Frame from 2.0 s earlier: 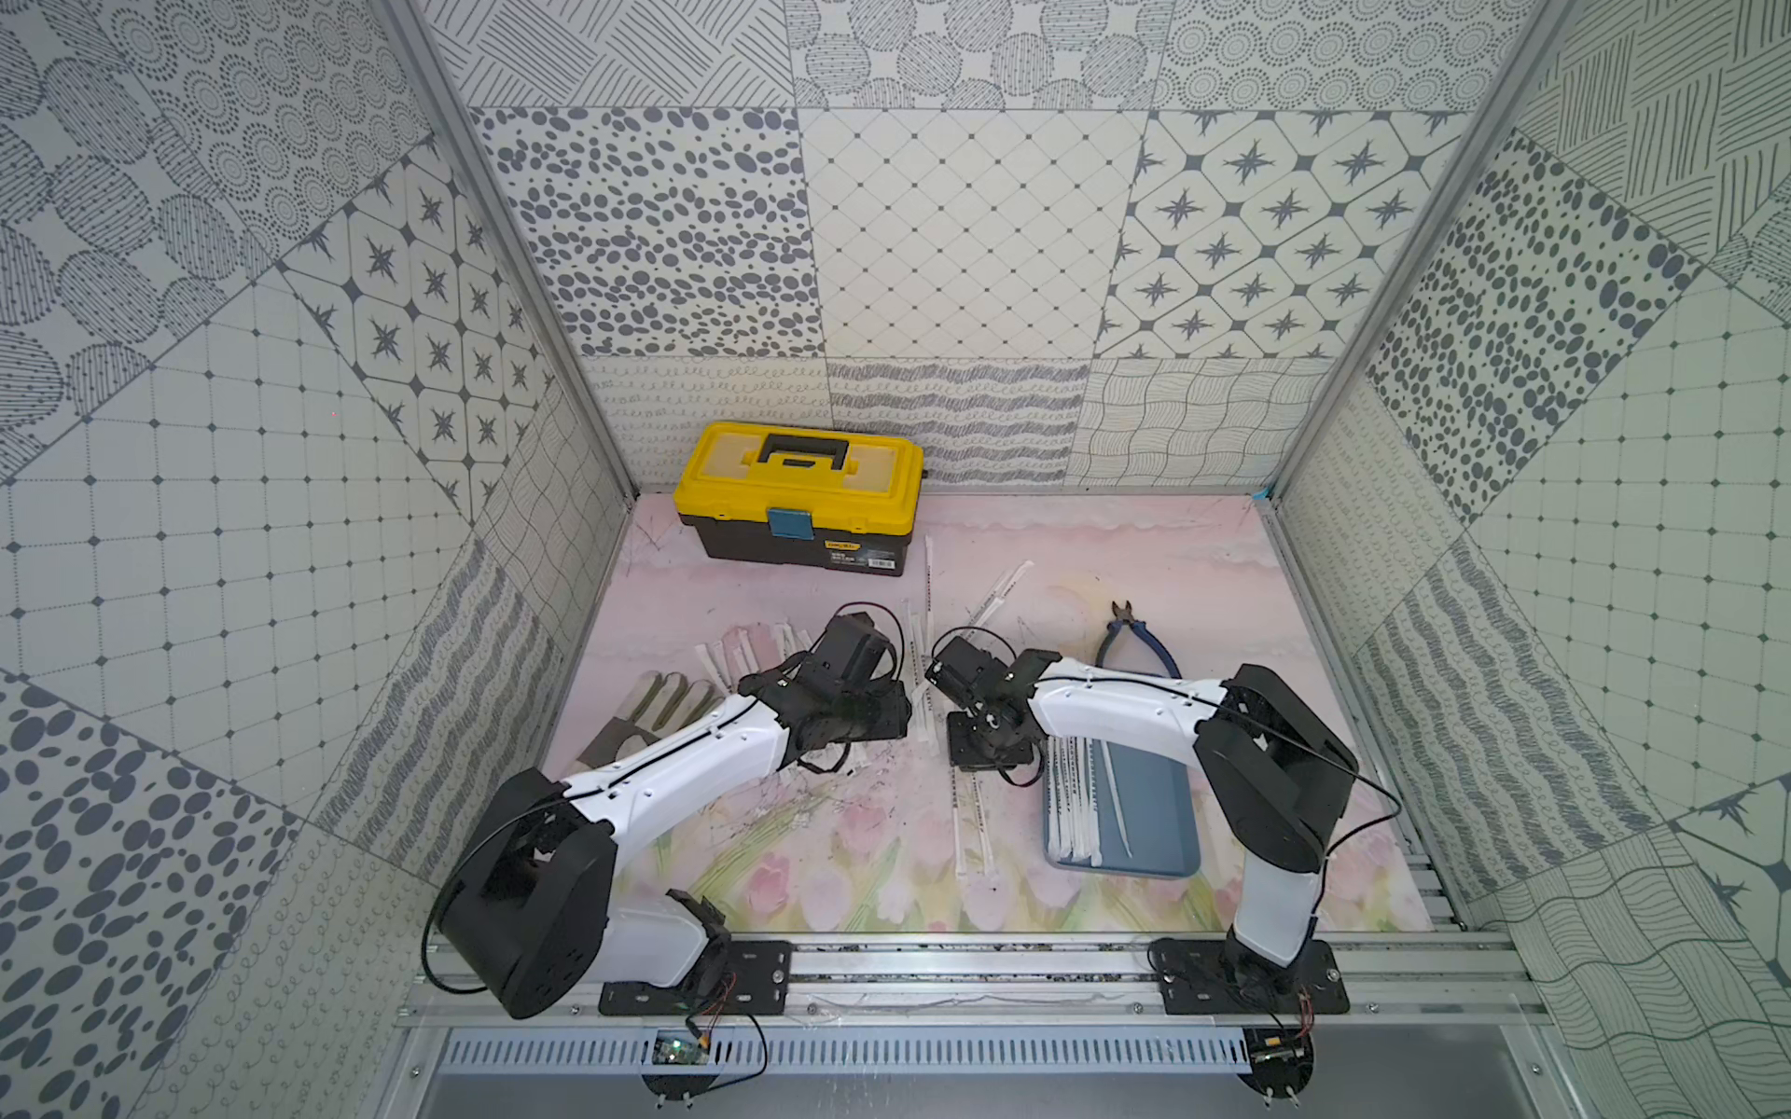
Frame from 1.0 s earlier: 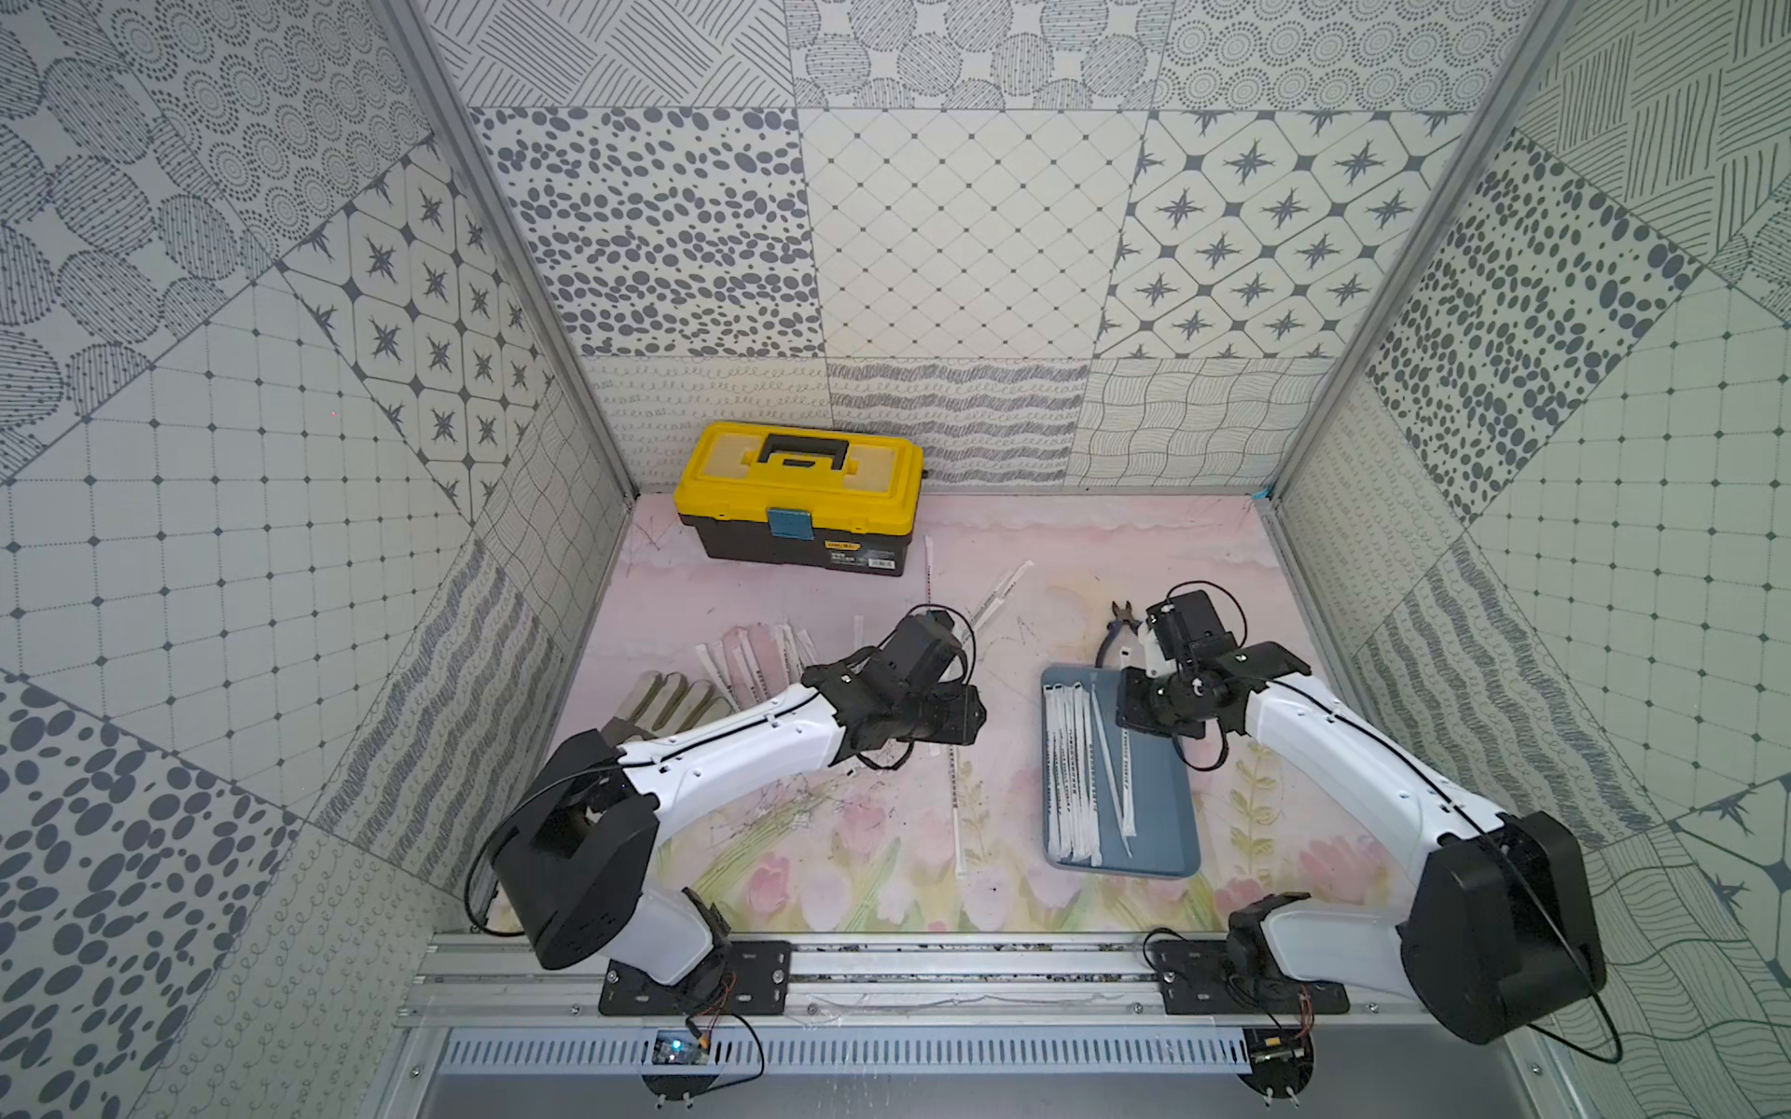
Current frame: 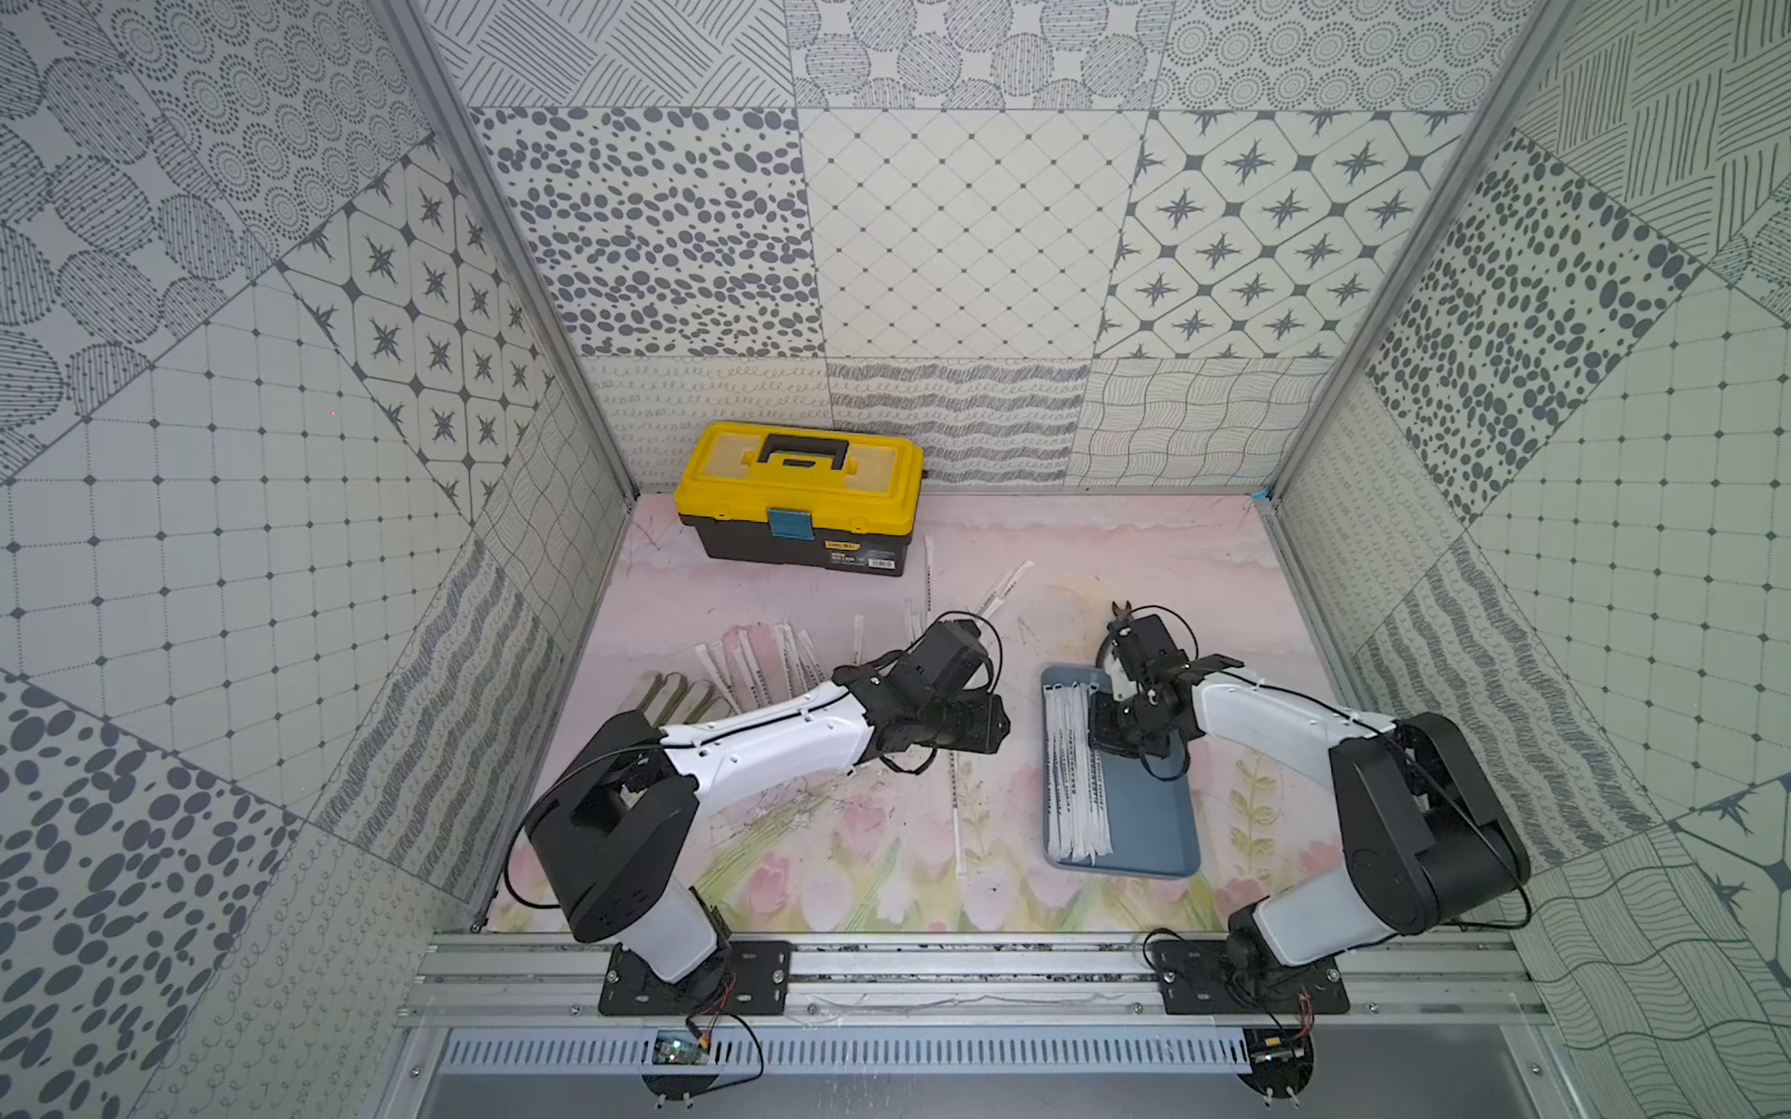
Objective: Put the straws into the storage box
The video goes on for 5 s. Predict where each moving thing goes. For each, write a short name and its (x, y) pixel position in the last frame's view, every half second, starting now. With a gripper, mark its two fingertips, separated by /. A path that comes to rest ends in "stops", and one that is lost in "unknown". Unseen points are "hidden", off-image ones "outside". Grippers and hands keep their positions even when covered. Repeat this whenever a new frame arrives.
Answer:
white wrapped straw: (957, 800) (957, 800) (957, 800) (957, 800) (961, 798) (1055, 772) (1117, 762) (1113, 773) stops
white wrapped straw: (988, 610) (988, 610) (988, 610) (988, 610) (988, 610) (988, 610) (988, 610) (988, 610) (981, 633) (968, 671) (956, 709)
white wrapped straw: (960, 643) (960, 643) (960, 643) (960, 643) (960, 643) (960, 643) (960, 643) (960, 643) (956, 659) (951, 684) (945, 709)
robot's left gripper: (977, 726)/(1009, 729) (926, 700)/(958, 700) (843, 713)/(875, 707) (841, 716)/(873, 710) (844, 716)/(876, 710) (882, 683)/(914, 680) (986, 720)/(1018, 725) (990, 730)/(1023, 734) (976, 663)/(1007, 667) (966, 633)/(988, 640) (973, 657)/(977, 659)
robot's right gripper: (1093, 743)/(1096, 744) (1001, 739)/(1019, 740) (938, 771)/(951, 770) (946, 765)/(958, 765) (951, 772)/(955, 772) (1027, 725)/(1028, 725) (1122, 733)/(1123, 734) (1111, 747)/(1112, 747) (1099, 711)/(1123, 717) (1066, 720)/(1091, 727) (1062, 716)/(1085, 724)

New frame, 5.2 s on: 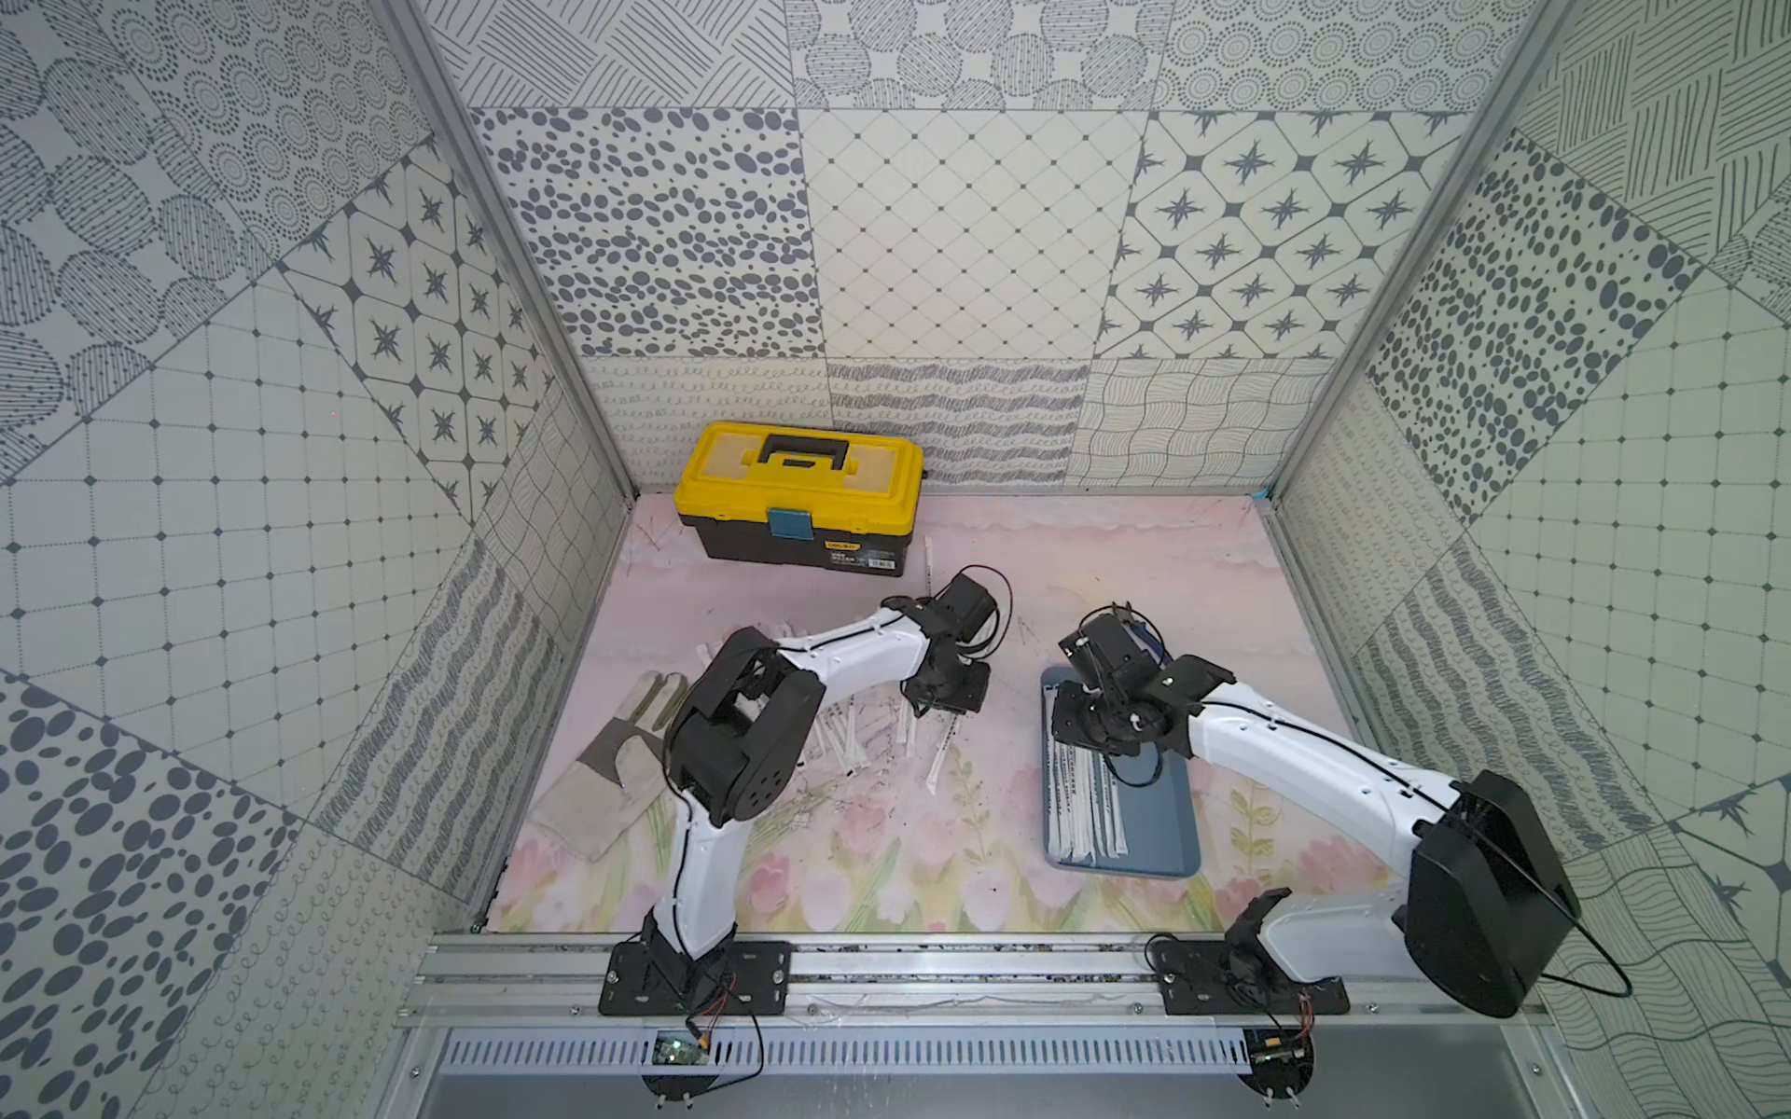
white wrapped straw: (951, 725) (957, 725) (957, 725) (982, 713) (1119, 744) (1122, 770) stops
white wrapped straw: (943, 719) (954, 792) (954, 792) (954, 792) (954, 792) (954, 792) (954, 792) (954, 792) (954, 792) (960, 797) (1065, 740)
robot's left gripper: (963, 704)/(970, 706) (910, 733)/(934, 731) (897, 736)/(921, 734) (898, 734)/(922, 733) (940, 715)/(965, 717) (979, 734)/(1005, 738) (980, 735)/(1006, 739) (947, 713)/(973, 715) (861, 736)/(888, 735) (860, 739)/(886, 737) (920, 707)/(946, 709)
robot's right gripper: (1053, 724)/(1075, 730) (984, 734)/(1006, 737) (975, 712)/(991, 714) (981, 703)/(984, 703) (1112, 728)/(1114, 728) (1120, 766)/(1121, 766) (1112, 765)/(1121, 766) (1032, 747)/(1055, 748) (951, 771)/(968, 771) (958, 774)/(964, 774) (1078, 706)/(1080, 706)

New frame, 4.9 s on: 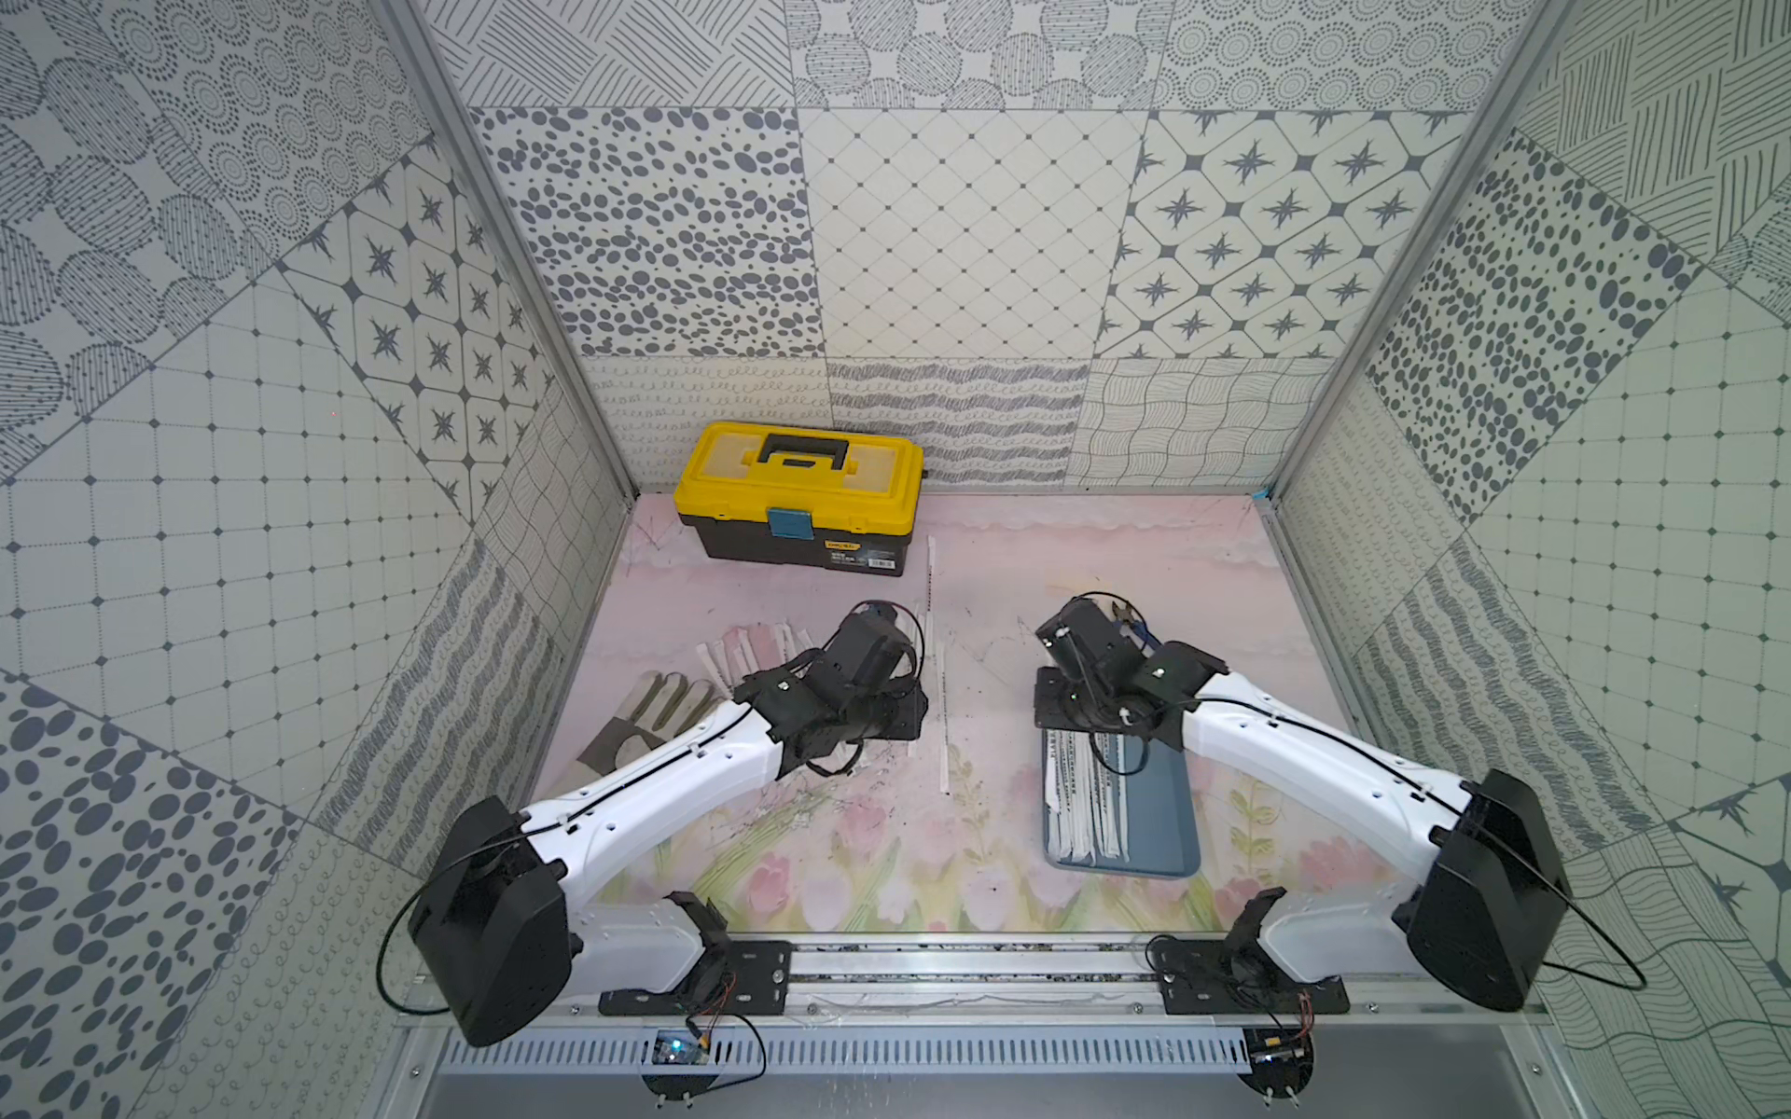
white wrapped straw: (1052, 736) (1147, 770) (1134, 776) (1125, 780) stops
white wrapped straw: (943, 725) (943, 725) (943, 725) (943, 725) (943, 725) (943, 725) (943, 725) (970, 727) (1114, 756) (1136, 778) (1128, 781)
robot's left gripper: (899, 705)/(925, 706) (1010, 742)/(1036, 749) (1013, 747)/(1039, 754) (1013, 746)/(1039, 753) (1015, 739)/(1041, 747) (907, 696)/(933, 697) (854, 723)/(881, 722) (856, 718)/(883, 717) (943, 706)/(970, 709) (983, 714)/(1010, 718) (983, 713)/(1010, 718)
robot's right gripper: (1046, 705)/(1048, 705) (1152, 741)/(1153, 741) (1126, 751)/(1128, 751) (1122, 753)/(1126, 754) (1113, 757)/(1124, 758) (974, 706)/(993, 706) (939, 703)/(954, 702) (959, 704)/(960, 704) (1116, 721)/(1117, 721) (1137, 756)/(1139, 756) (1130, 757)/(1132, 757)

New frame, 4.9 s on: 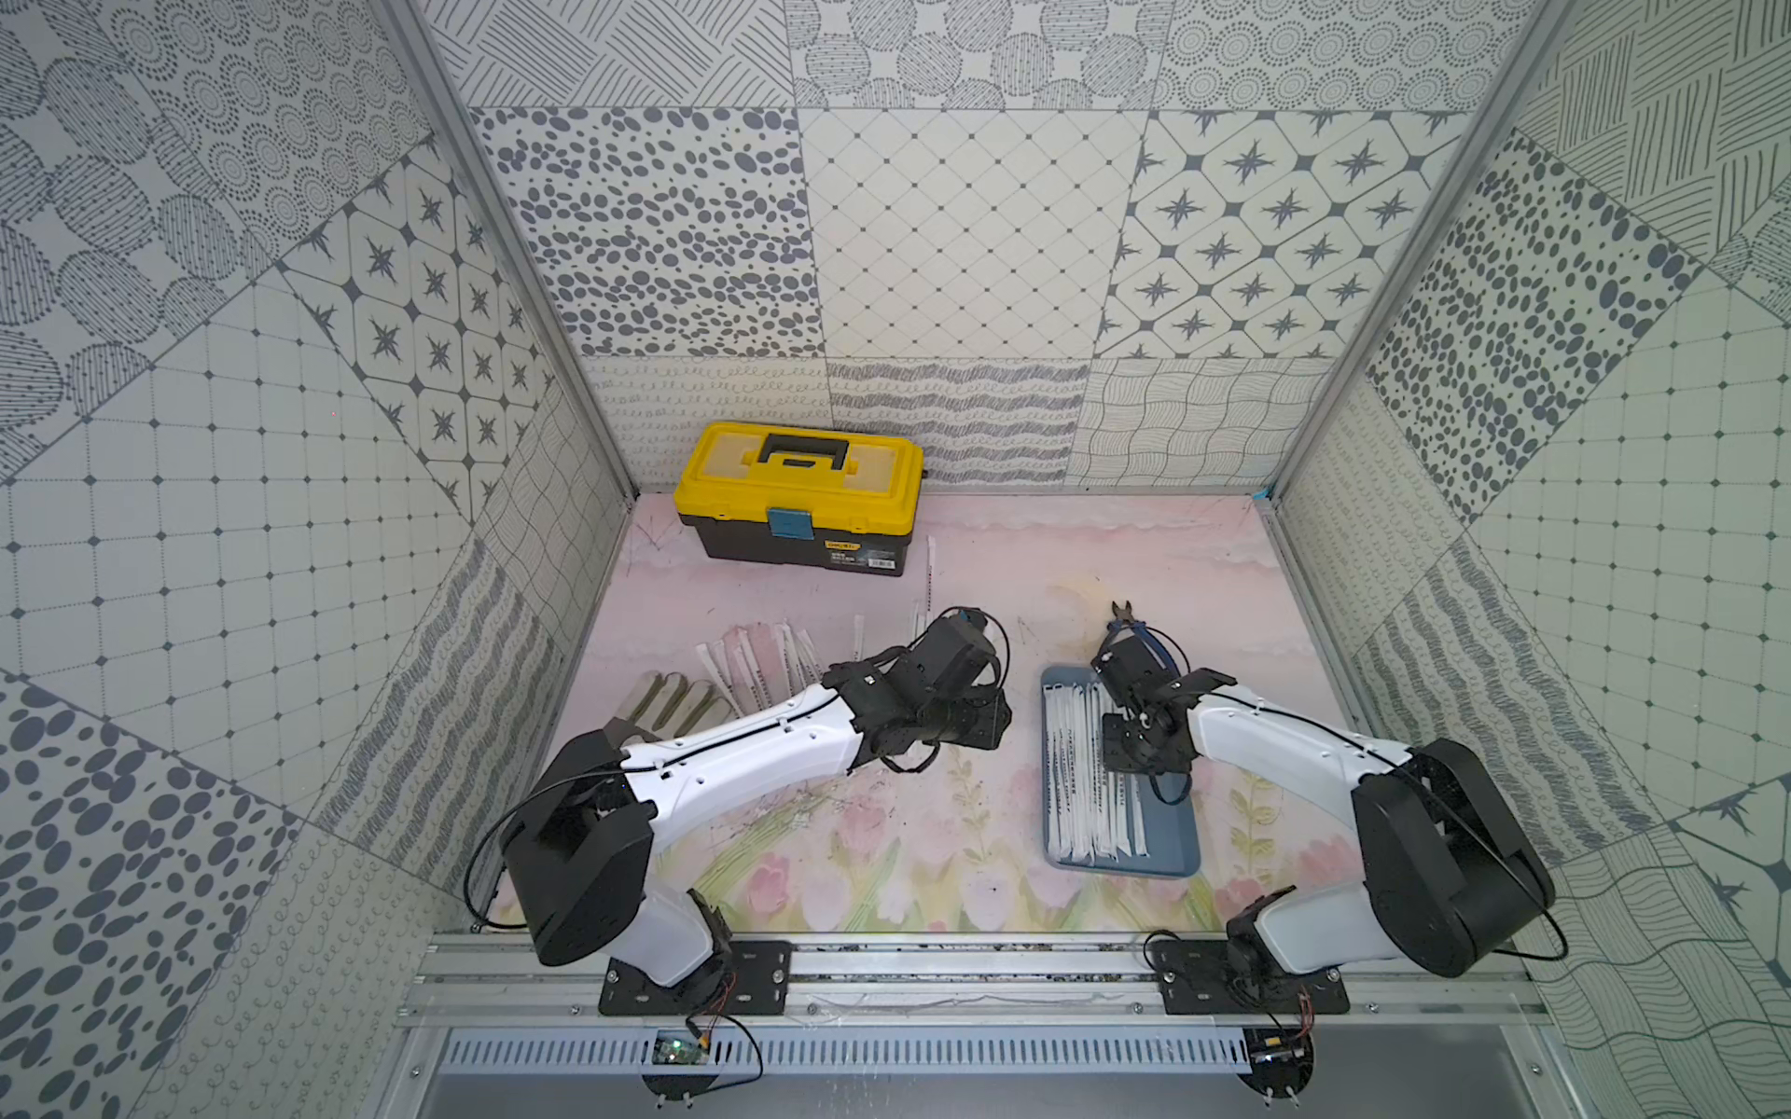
white wrapped straw: (915, 683) (915, 683) (915, 683) (915, 683) (915, 683) (916, 683) (918, 687) (920, 691) (934, 746) (937, 758) (942, 758)
robot's left gripper: (983, 714)/(1010, 718) (970, 700)/(997, 704) (902, 682)/(928, 684) (891, 686)/(917, 689) (889, 690)/(915, 694) (887, 690)/(914, 693) (890, 678)/(913, 680) (922, 670)/(931, 671) (938, 732)/(950, 732) (867, 708)/(889, 703) (841, 710)/(863, 705)
robot's right gripper: (1131, 757)/(1132, 757) (1125, 752)/(1137, 753) (1112, 738)/(1131, 740) (1131, 758)/(1147, 762) (1129, 759)/(1138, 761) (1128, 759)/(1138, 761) (1113, 724)/(1132, 729) (1086, 734)/(1105, 737) (1039, 730)/(1056, 732) (956, 745)/(974, 745) (936, 752)/(945, 752)

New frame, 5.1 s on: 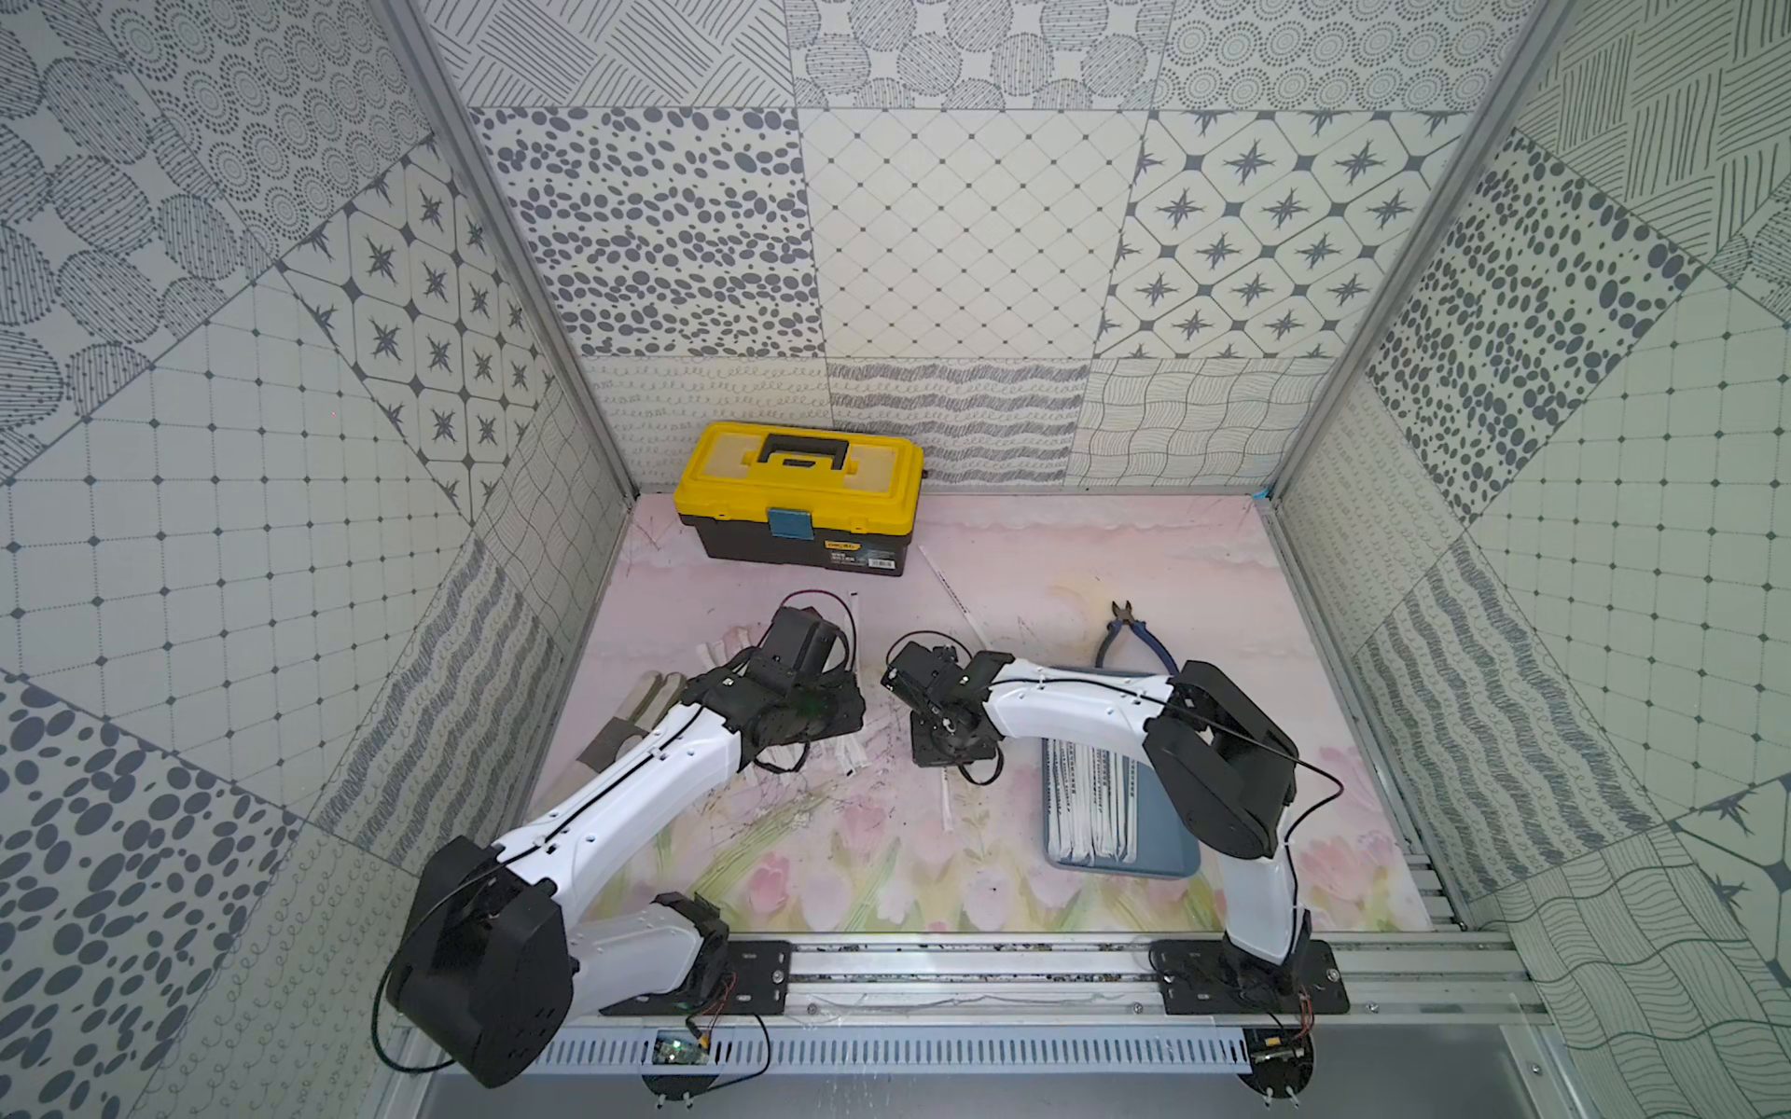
white wrapped straw: (943, 758) (1030, 747) (1075, 761) (1121, 775) (1139, 781) stops
white wrapped straw: (960, 610) (960, 610) (960, 610) (960, 610) (960, 610) (960, 610) (960, 610) (961, 628) (974, 722) (974, 733) (1005, 747)
robot's left gripper: (840, 712)/(863, 706) (866, 680)/(889, 677) (984, 721)/(1006, 725) (987, 722)/(1010, 726) (988, 721)/(1011, 725) (903, 684)/(930, 682) (843, 720)/(875, 714) (847, 719)/(878, 714) (852, 716)/(882, 711) (857, 707)/(887, 703) (861, 698)/(891, 693)
robot's right gripper: (938, 751)/(943, 751) (1024, 729)/(1026, 729) (1150, 768)/(1151, 768) (1139, 772)/(1140, 772) (1132, 773)/(1144, 773) (1037, 673)/(1061, 673) (960, 604)/(982, 603) (962, 619)/(967, 618) (984, 744)/(996, 743) (963, 732)/(980, 728) (991, 714)/(993, 714)

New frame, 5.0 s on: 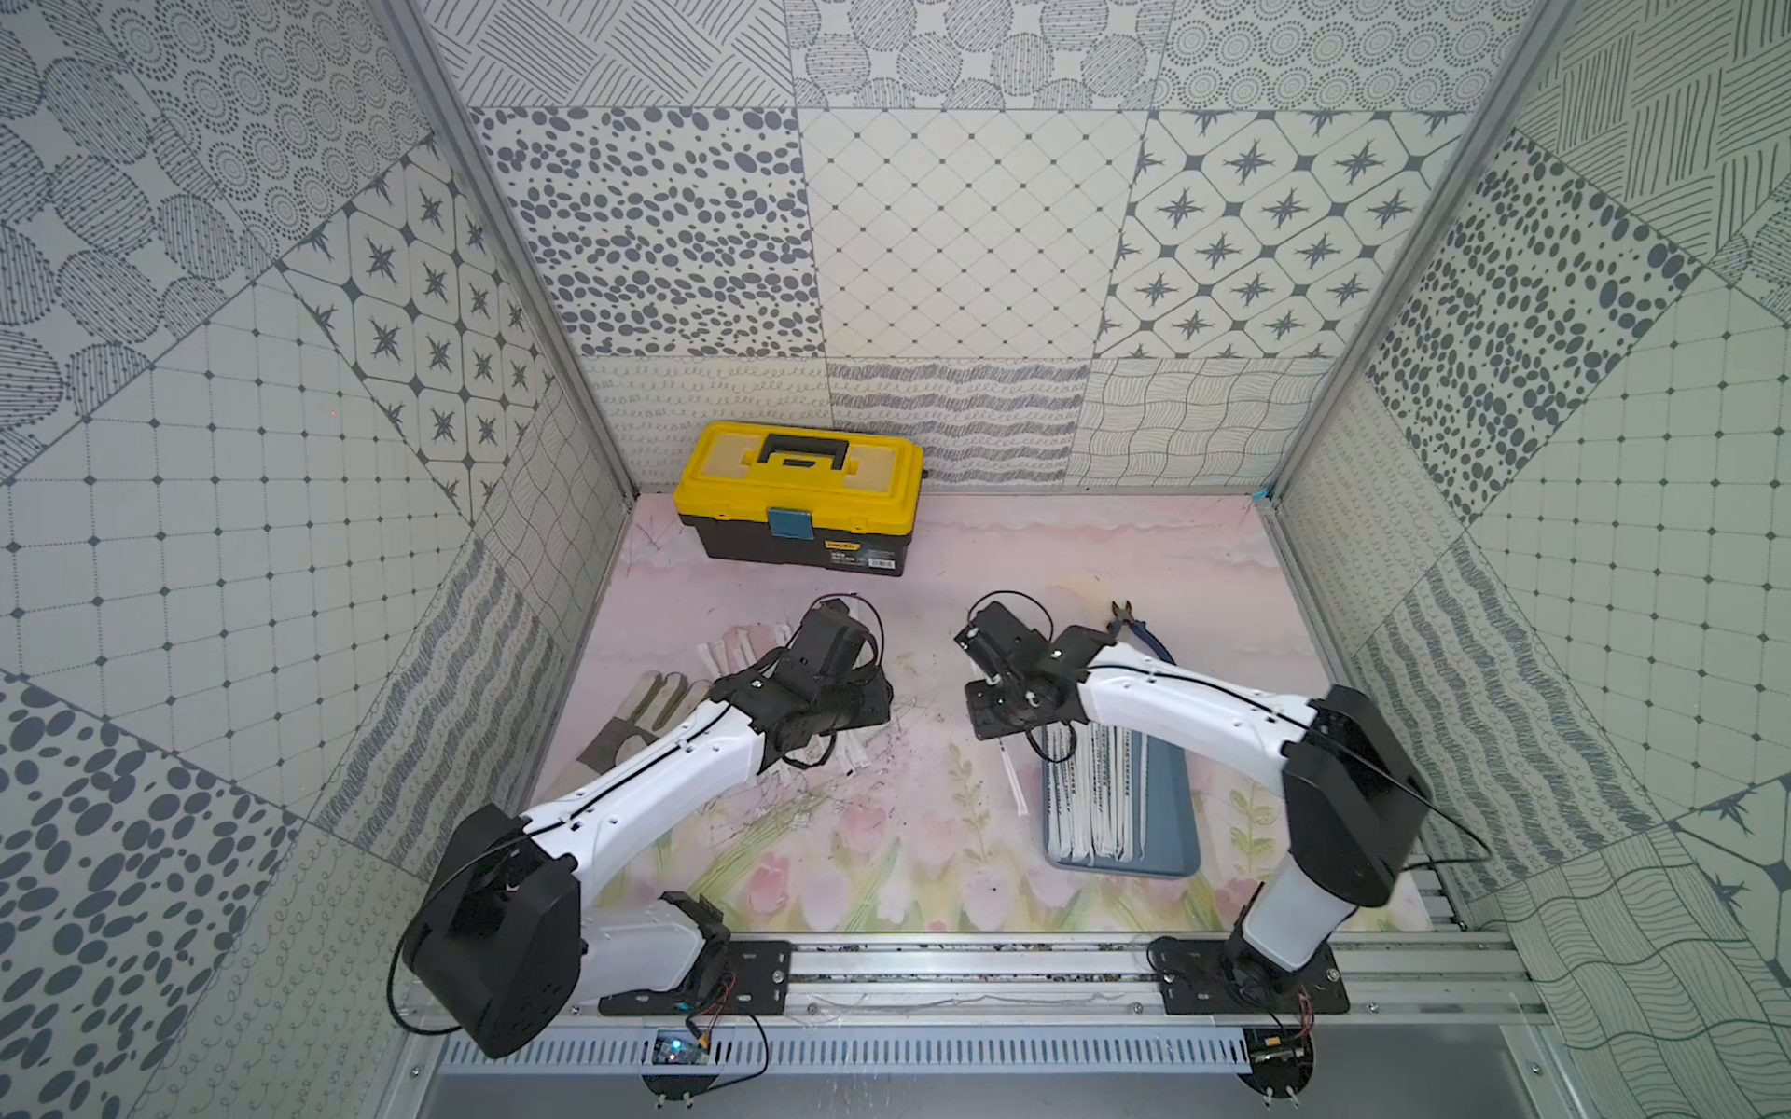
white wrapped straw: (1005, 747) (1054, 760) (1104, 773) (1153, 786) stops
white wrapped straw: (859, 680) (859, 680) (859, 680) (859, 680) (859, 680) (859, 680) (888, 725) (919, 773) (932, 792) (986, 758) (1066, 708)
robot's left gripper: (861, 698)/(891, 693) (946, 703)/(975, 705) (962, 713)/(990, 715) (962, 712)/(990, 714) (883, 672)/(911, 669) (853, 685)/(876, 683) (884, 703)/(885, 703) (921, 800)/(936, 797) (847, 726)/(866, 719) (828, 719)/(847, 713) (836, 684)/(859, 680)
robot's right gripper: (991, 714)/(993, 714) (1157, 761)/(1160, 761) (1149, 768)/(1152, 768) (1140, 765)/(1155, 766) (1066, 721)/(1086, 718) (1034, 737)/(1053, 734) (1031, 737)/(1050, 735) (991, 740)/(1011, 742) (913, 763)/(933, 761) (923, 767)/(929, 767) (1067, 721)/(1069, 722)

